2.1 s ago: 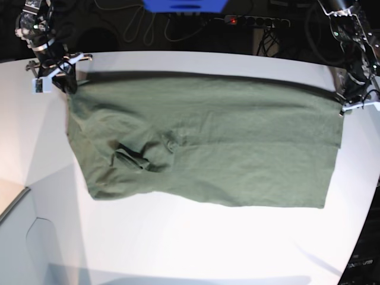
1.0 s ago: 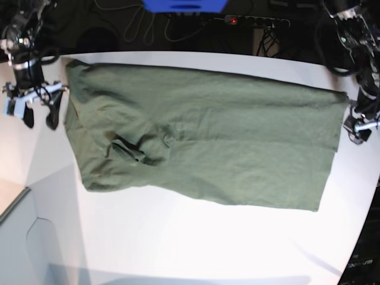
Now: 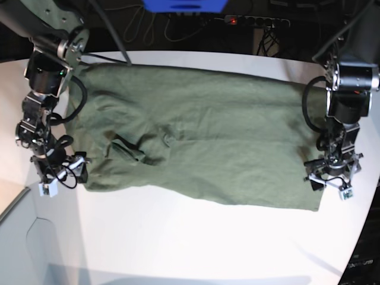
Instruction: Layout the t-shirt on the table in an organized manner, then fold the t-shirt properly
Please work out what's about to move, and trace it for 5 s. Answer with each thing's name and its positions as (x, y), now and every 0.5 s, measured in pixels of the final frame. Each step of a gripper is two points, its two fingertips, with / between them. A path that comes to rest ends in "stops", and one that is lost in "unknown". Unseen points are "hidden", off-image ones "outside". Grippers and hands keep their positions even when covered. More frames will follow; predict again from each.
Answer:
green t-shirt: (200, 133) (200, 133) (199, 133) (199, 133) (199, 133) (199, 134) (199, 134) (206, 122) stops
robot's left gripper: (343, 176)/(322, 185) (325, 167)/(306, 173) (326, 167)/(306, 173) (319, 170)/(312, 172) (316, 172)/(315, 173) (313, 187)/(312, 187) (323, 172)/(322, 173) (332, 162)/(331, 163) (332, 162)/(331, 163) (343, 162)/(328, 170) (343, 185)/(328, 193)
robot's right gripper: (84, 180)/(67, 179) (85, 181)/(67, 180) (84, 190)/(66, 189) (92, 186)/(76, 183) (96, 179)/(81, 176) (94, 178)/(93, 178) (36, 178)/(36, 178) (90, 133)/(89, 134) (111, 117)/(99, 121) (90, 154)/(69, 158) (91, 177)/(70, 181)

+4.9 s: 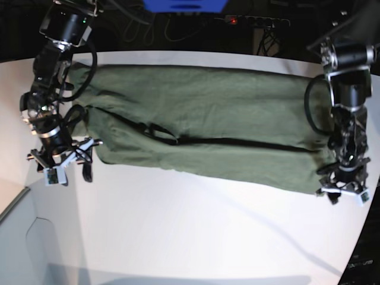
green t-shirt: (207, 122) (207, 122) (206, 122) (205, 123) (205, 123) (201, 129) (202, 137) (204, 127) (205, 123) stops
robot's left gripper: (349, 189)/(335, 199) (328, 179)/(313, 185) (322, 168)/(316, 170) (320, 169)/(319, 169) (320, 169)/(319, 169) (319, 177)/(318, 177) (334, 207)/(333, 208) (336, 176)/(336, 176) (338, 148)/(328, 155) (361, 164)/(350, 173) (356, 161)/(345, 169)
robot's right gripper: (90, 178)/(69, 181) (93, 176)/(72, 179) (94, 174)/(74, 178) (108, 181)/(89, 183) (122, 165)/(105, 169) (104, 194)/(103, 194) (99, 199)/(98, 199) (109, 144)/(108, 145) (115, 133)/(114, 134) stops

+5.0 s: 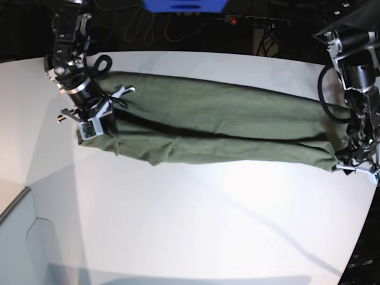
robot's left gripper: (356, 161)/(345, 169) (348, 163)/(336, 170) (337, 165)/(336, 165) (342, 178)/(341, 178) (342, 166)/(338, 168) (339, 163)/(339, 163) (355, 167)/(354, 167) (358, 161)/(357, 162) (356, 151)/(356, 152) (356, 149)/(355, 150) (353, 131)/(353, 131)
robot's right gripper: (115, 134)/(114, 134) (115, 133)/(114, 134) (115, 133)/(114, 134) (115, 136)/(114, 136) (115, 136)/(114, 136) (115, 136)/(114, 136) (110, 147)/(109, 148) (112, 117)/(110, 118) (125, 93)/(124, 93) (122, 98)/(121, 98) (117, 97)/(116, 98)

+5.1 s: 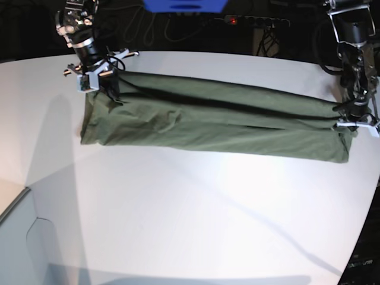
green t-shirt: (210, 117) (210, 116) (208, 116) (207, 116) (206, 117) (198, 118) (187, 117) (180, 116) stops
robot's left gripper: (353, 128)/(352, 129) (352, 132)/(352, 133) (360, 126)/(344, 140) (359, 126)/(343, 142) (345, 135)/(340, 138) (338, 154)/(336, 155) (260, 147)/(257, 147) (215, 129)/(212, 128) (211, 131)/(209, 131) (207, 140)/(204, 140) (210, 134)/(194, 132)
robot's right gripper: (116, 96)/(115, 97) (111, 97)/(110, 97) (111, 96)/(110, 96) (113, 94)/(112, 94) (113, 98)/(112, 98) (113, 113)/(112, 113) (111, 118)/(110, 118) (110, 118)/(109, 118) (109, 119)/(108, 119) (112, 118)/(105, 119) (110, 127)/(94, 131)

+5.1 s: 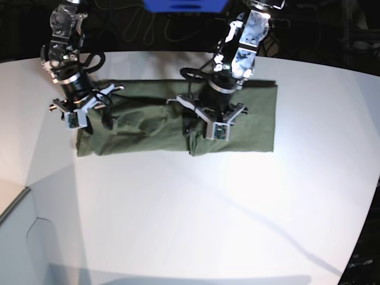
green t-shirt: (179, 116) (178, 116) (178, 116) (178, 116) (178, 116) (180, 119) (181, 120) (174, 118) (174, 116) (188, 117) (184, 117)
robot's left gripper: (205, 134)/(188, 132) (244, 148)/(227, 148) (195, 115)/(179, 110) (246, 145)/(229, 145) (315, 143)/(301, 148) (314, 142)/(301, 147) (314, 136)/(301, 142) (311, 114)/(298, 119) (323, 112)/(310, 118) (322, 108)/(310, 114) (325, 106)/(313, 112)
robot's right gripper: (110, 127)/(93, 131) (110, 131)/(93, 135) (90, 138)/(73, 139) (85, 136)/(64, 138) (98, 122)/(77, 123) (112, 117)/(92, 118) (108, 121)/(97, 121) (96, 110)/(94, 111) (109, 128)/(106, 128) (166, 138)/(163, 139) (176, 144)/(174, 146)

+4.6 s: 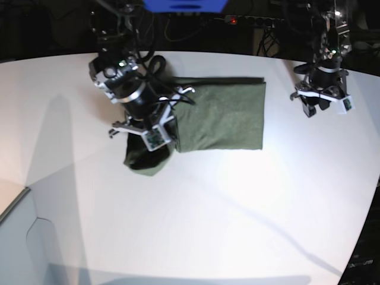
green t-shirt: (192, 118) (182, 116) (172, 114) (167, 113) (167, 114) (167, 115) (167, 115) (166, 115) stops
robot's left gripper: (322, 108)/(310, 114) (325, 105)/(313, 111) (324, 109)/(312, 114) (326, 118)/(314, 124) (326, 118)/(313, 124) (325, 117)/(313, 122) (325, 116)/(313, 122) (326, 115)/(314, 121) (326, 117)/(314, 123) (326, 122)/(314, 128) (326, 124)/(313, 130)
robot's right gripper: (173, 140)/(170, 141) (154, 151)/(152, 152) (106, 128)/(104, 129) (90, 124)/(72, 128) (122, 104)/(102, 116) (128, 87)/(109, 99) (120, 101)/(118, 101) (108, 122)/(107, 123) (108, 126)/(98, 133) (84, 148)/(70, 154) (126, 121)/(112, 128)

